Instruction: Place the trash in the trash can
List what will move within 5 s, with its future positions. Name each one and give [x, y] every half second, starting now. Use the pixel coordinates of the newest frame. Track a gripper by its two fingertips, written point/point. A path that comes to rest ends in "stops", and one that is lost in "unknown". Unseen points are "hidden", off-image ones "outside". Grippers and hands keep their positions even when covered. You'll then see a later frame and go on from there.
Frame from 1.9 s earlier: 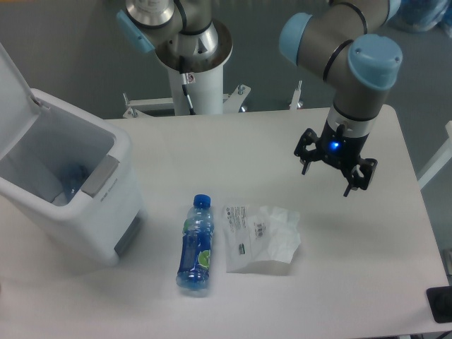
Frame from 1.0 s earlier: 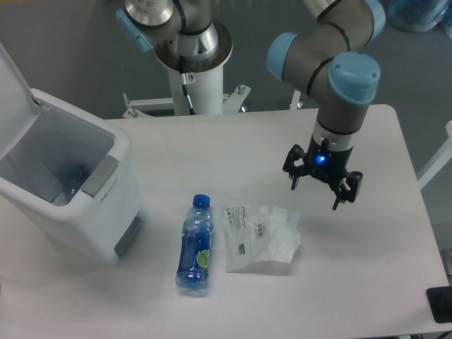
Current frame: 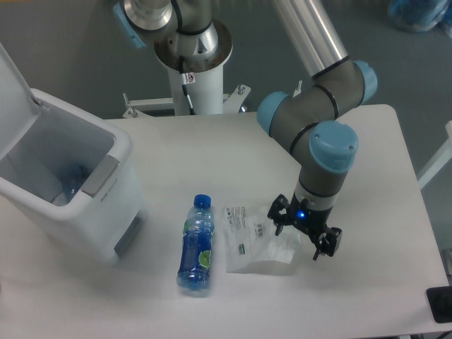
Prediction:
white plastic wrapper: [261, 239] [261, 239] [261, 239] [261, 238] [260, 235] [259, 229] [262, 227] [252, 224] [214, 209] [176, 194] [113, 165]
gripper: [322, 251]/[287, 231] [306, 259]/[272, 238] [295, 264]/[265, 238] [275, 259]/[249, 230] [273, 256]/[248, 227] [262, 242]/[255, 233] [259, 236]/[259, 236] [264, 232]/[264, 232] [251, 243]/[251, 243] [201, 216]/[201, 216] [109, 153]/[109, 153]

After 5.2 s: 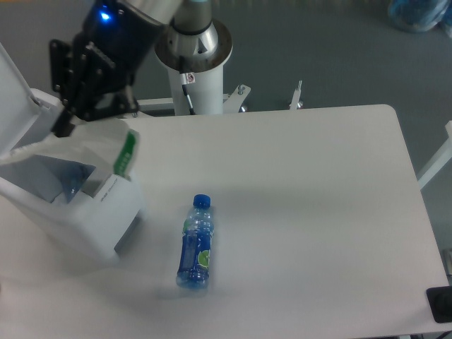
white plastic wrapper: [76, 147] [66, 144] [56, 141] [65, 169] [69, 184] stops
gripper: [69, 138]/[69, 138] [48, 121]/[48, 121] [54, 140]/[54, 140] [90, 169]/[69, 154] [119, 173]/[73, 142] [216, 223]/[170, 200] [245, 261]/[204, 244] [246, 271]/[207, 262] [235, 280]/[197, 273] [224, 280]/[186, 272] [224, 279]/[186, 272]

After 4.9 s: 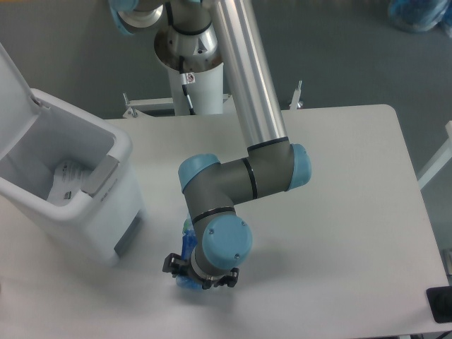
blue plastic bottle: [196, 245] [196, 246] [196, 252] [183, 257] [143, 235] [98, 204] [52, 170] [24, 148] [48, 153] [84, 165] [76, 184]
gripper: [224, 279]/[186, 272] [215, 277]/[190, 272] [217, 279]/[194, 274] [214, 298]/[183, 289] [166, 269]/[131, 249] [88, 209]/[52, 181] [34, 179]/[5, 150] [27, 183]/[3, 154] [44, 180]/[16, 142] [56, 182]/[22, 138] [181, 184]/[134, 149]

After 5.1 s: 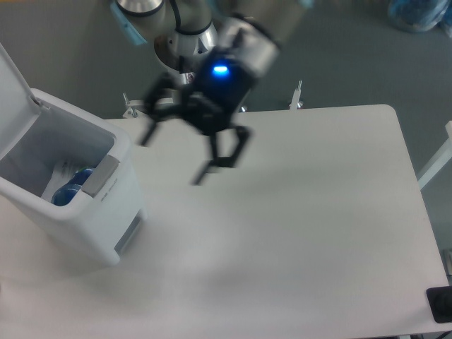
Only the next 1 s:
gripper: [202, 184]/[154, 151] [309, 208]/[261, 187] [333, 204]/[289, 189]

